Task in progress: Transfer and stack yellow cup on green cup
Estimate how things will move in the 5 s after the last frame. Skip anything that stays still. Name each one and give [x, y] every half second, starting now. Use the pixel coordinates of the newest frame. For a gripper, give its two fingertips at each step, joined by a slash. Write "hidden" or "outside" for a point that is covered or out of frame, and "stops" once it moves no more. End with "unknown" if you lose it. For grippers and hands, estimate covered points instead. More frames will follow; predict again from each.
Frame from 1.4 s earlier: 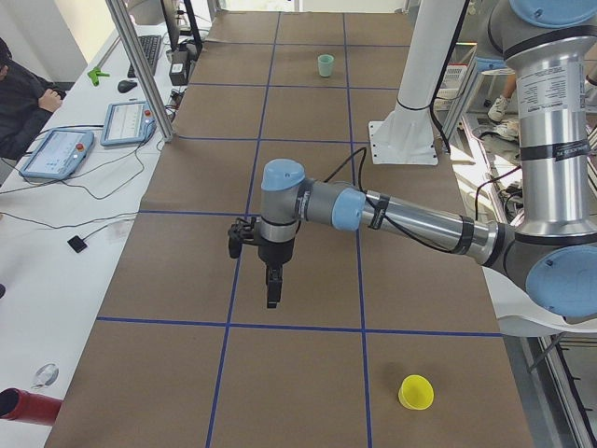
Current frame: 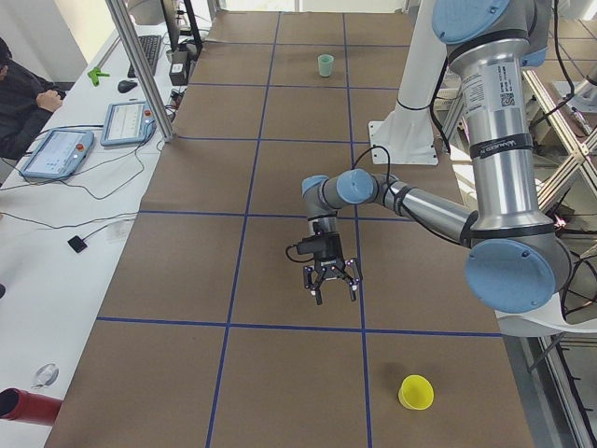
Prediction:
yellow cup: [416, 392] [416, 392] [416, 392] [416, 392] [417, 394] [419, 396] [420, 397] [421, 395] [425, 395] [430, 397] [436, 398]
robot's left gripper: [353, 303]/[322, 306] [366, 339]/[335, 349] [386, 370]/[357, 385] [397, 374]/[370, 391] [405, 375]/[378, 394] [418, 381]/[393, 403] [421, 380]/[396, 403] [426, 380]/[402, 403] [433, 386]/[410, 411] [434, 387]/[412, 411] [439, 394]/[422, 413]

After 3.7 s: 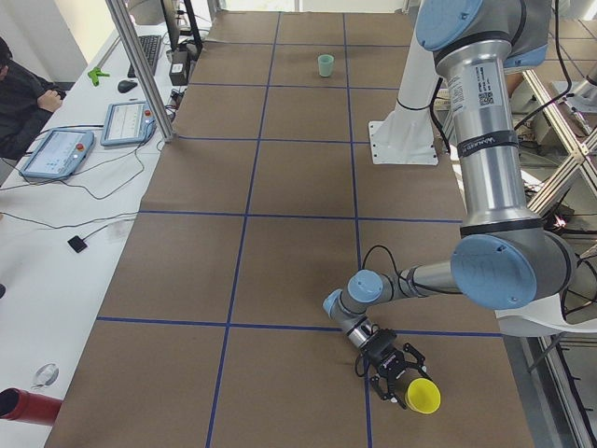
yellow cup: [422, 395] [427, 396] [433, 397] [438, 399] [379, 399] [317, 399] [265, 382] [250, 296] [235, 209] [249, 164] [274, 134]
robot's left gripper: [430, 383]/[407, 408] [434, 386]/[411, 411] [435, 391]/[416, 412] [447, 393]/[430, 411] [436, 406]/[413, 420] [355, 417]/[327, 418] [262, 398]/[239, 383] [214, 317]/[205, 295] [221, 218]/[221, 197] [255, 168]/[259, 148] [272, 139]/[278, 121]
robot's right gripper: [302, 5]/outside [302, 5]/outside [302, 4]/outside [302, 4]/outside [302, 4]/outside [305, 5]/outside [306, 5]/outside [305, 5]/outside [302, 6]/[304, 1] [286, 16]/[286, 13] [270, 41]/[268, 41]

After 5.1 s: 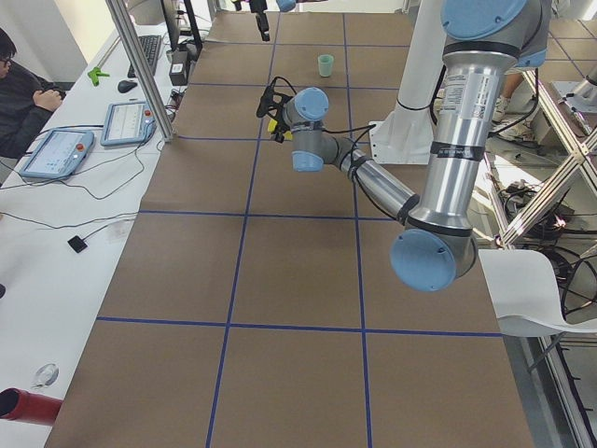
yellow cup: [279, 128] [285, 122] [290, 116] [298, 111] [311, 106] [323, 101] [335, 96] stops
robot's left gripper: [274, 133]/[281, 116] [290, 120]/[297, 105] [293, 119]/[299, 104] [294, 119]/[301, 105] [311, 111]/[318, 97] [323, 107]/[330, 92] [334, 104]/[341, 90] stops
robot's right gripper: [270, 46]/[267, 45] [269, 57]/[264, 58] [272, 59]/[266, 60] [278, 76]/[276, 76] [291, 79]/[292, 80] [307, 84]/[307, 86] [312, 87]/[314, 88] [317, 87]/[319, 88] [318, 90]/[320, 91] [320, 94]/[321, 95] [326, 97]/[326, 97]

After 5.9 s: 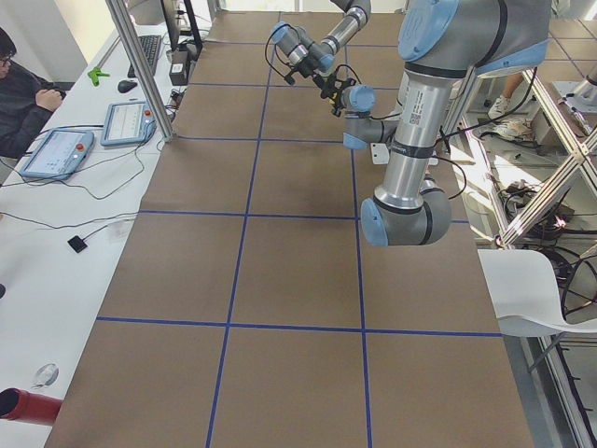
yellow cup: [336, 96] [335, 95] [335, 95] [335, 94] [334, 93] [333, 93] [332, 93] [332, 94] [331, 95] [321, 89] [297, 76]
robot's right gripper: [333, 100]/[333, 100] [334, 101]/[334, 101] [335, 101]/[335, 101] [335, 100]/[336, 100] [336, 100]/[336, 100] [336, 100]/[337, 100] [336, 99]/[336, 99] [336, 99]/[336, 99] [336, 99]/[336, 99] [326, 97]/[326, 97] [289, 90]/[289, 90]

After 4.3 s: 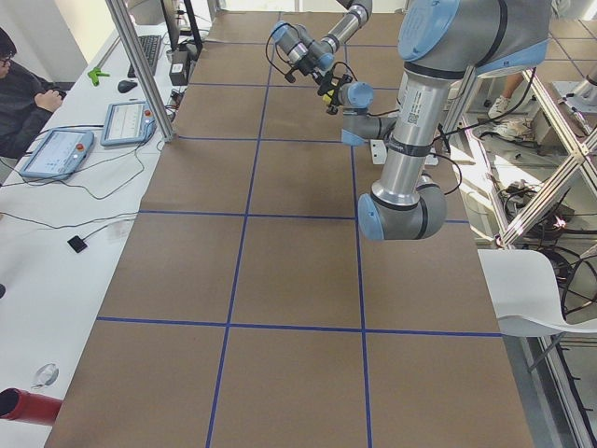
yellow cup: [331, 95] [308, 82] [285, 69] [279, 55] [292, 44] [306, 41] [314, 44] [319, 48] [322, 50] stops
robot's left gripper: [329, 105]/[339, 85] [328, 104]/[338, 84] [324, 107]/[334, 87] [310, 124]/[318, 104] [287, 140]/[294, 120] [272, 162]/[279, 142] [270, 165]/[277, 143] stops
robot's right gripper: [333, 98]/[333, 98] [307, 96]/[307, 96] [275, 74]/[275, 74] [277, 53]/[277, 52] [293, 38]/[293, 38] [306, 37]/[306, 37] [315, 48]/[315, 48] [320, 49]/[319, 49] stops

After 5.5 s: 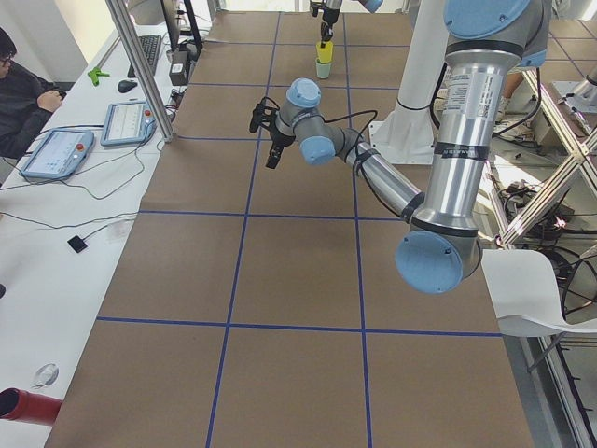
robot's left gripper: [269, 166]/[275, 144] [269, 166]/[275, 144] [268, 167]/[275, 145] [268, 168]/[274, 146] [250, 184]/[260, 163] [237, 242]/[251, 218] [262, 313]/[274, 281] [269, 336]/[279, 302] [260, 345]/[272, 311] [258, 340]/[267, 306] [258, 340]/[267, 306]
robot's right gripper: [323, 52]/[323, 51] [325, 56]/[325, 55] [323, 59]/[320, 54] [317, 54]/[314, 48] [305, 42]/[302, 32] [300, 32]/[296, 20] [292, 26]/[291, 17] [292, 16]/[293, 10] stops

